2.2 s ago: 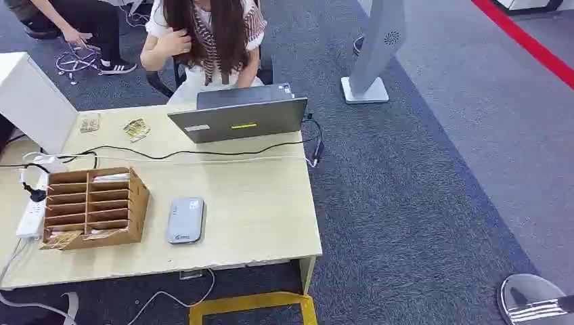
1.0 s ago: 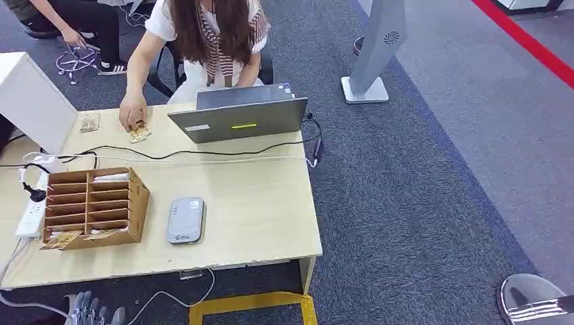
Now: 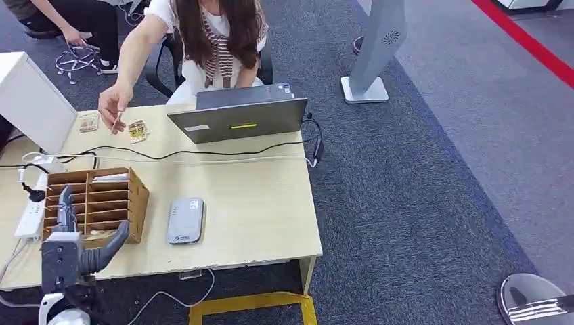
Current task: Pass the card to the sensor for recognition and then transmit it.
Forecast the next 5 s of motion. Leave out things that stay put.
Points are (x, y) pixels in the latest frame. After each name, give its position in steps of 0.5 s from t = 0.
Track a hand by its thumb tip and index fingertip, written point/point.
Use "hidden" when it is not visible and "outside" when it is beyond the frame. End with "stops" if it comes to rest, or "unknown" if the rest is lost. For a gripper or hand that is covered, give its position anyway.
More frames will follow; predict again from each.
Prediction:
gold patterned card: (117, 122) (129, 162) hidden (88, 126) (79, 121) (100, 139) (141, 175) (155, 191) (170, 208) (174, 209) (164, 190)
left robot hand: (125, 224)/(68, 187) (137, 188)/(89, 145) (111, 154)/(82, 109) (89, 130)/(57, 83) (74, 125)/(52, 89) (98, 141)/(90, 127) (143, 174)/(136, 163) (158, 193)/(154, 181) (173, 213)/(171, 198) (177, 215)/(176, 200) (167, 195)/(165, 181)
human hand (seated woman) on the right: (120, 112)/(117, 127) (133, 149)/(130, 162) (128, 150)/(123, 165) (95, 121)/(86, 127) (83, 114)/(70, 118) (99, 114)/(83, 117) (138, 118)/(118, 136) (134, 118)/(118, 135) stops

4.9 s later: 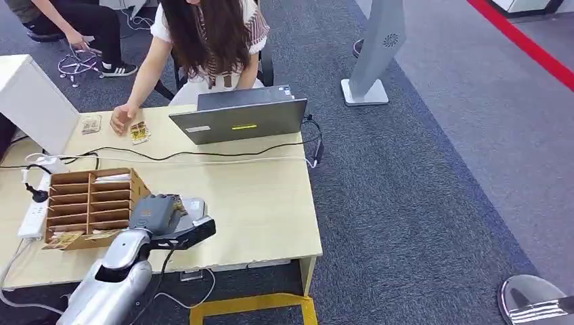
gold patterned card: (175, 207) (122, 121) (30, 59) (31, 62) hidden (129, 129) stops
left robot hand: (178, 213)/(177, 198) (123, 123)/(119, 110) (31, 69)/(21, 49) (31, 71)/(21, 51) (56, 99)/(16, 35) (131, 224)/(113, 175) (114, 246)/(104, 196) (109, 248)/(103, 196) (113, 248)/(106, 197) (117, 251)/(110, 199) (117, 252)/(109, 200)
human hand (seated woman) on the right: (130, 118)/(121, 134) (131, 117)/(121, 132) (93, 92)/(97, 127) (38, 60)/(41, 75) (69, 95)/(67, 104) (126, 127)/(117, 127) (122, 124)/(116, 126) (120, 123)/(115, 126) stops

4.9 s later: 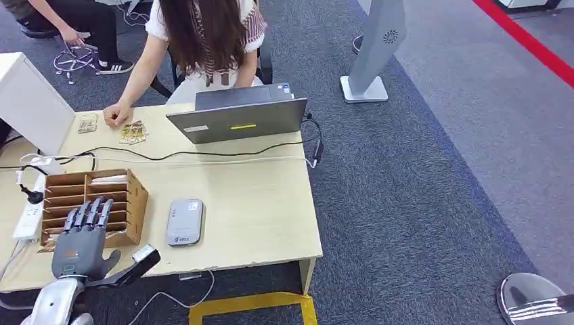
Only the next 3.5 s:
gold patterned card: (101, 235) (101, 235) (102, 235) (104, 235) (101, 227) (84, 197) (67, 167) (54, 144)
wooden slotted organizer: (95, 208) (95, 208) (95, 210) (91, 217) stops
left robot hand: (117, 251)/(109, 199) (114, 255)/(105, 203) (111, 244)/(105, 215) (111, 238)/(107, 223) (108, 229)/(104, 216) (89, 201)/(85, 187) (70, 172)/(66, 157) (56, 149)/(51, 134)
human hand (seated woman) on the right: (118, 122)/(114, 126) (117, 122)/(113, 125) (117, 122)/(113, 125) (117, 123)/(112, 125) (112, 123)/(107, 125) (93, 129)/(91, 135) (74, 136)/(75, 144) (59, 141)/(63, 152)

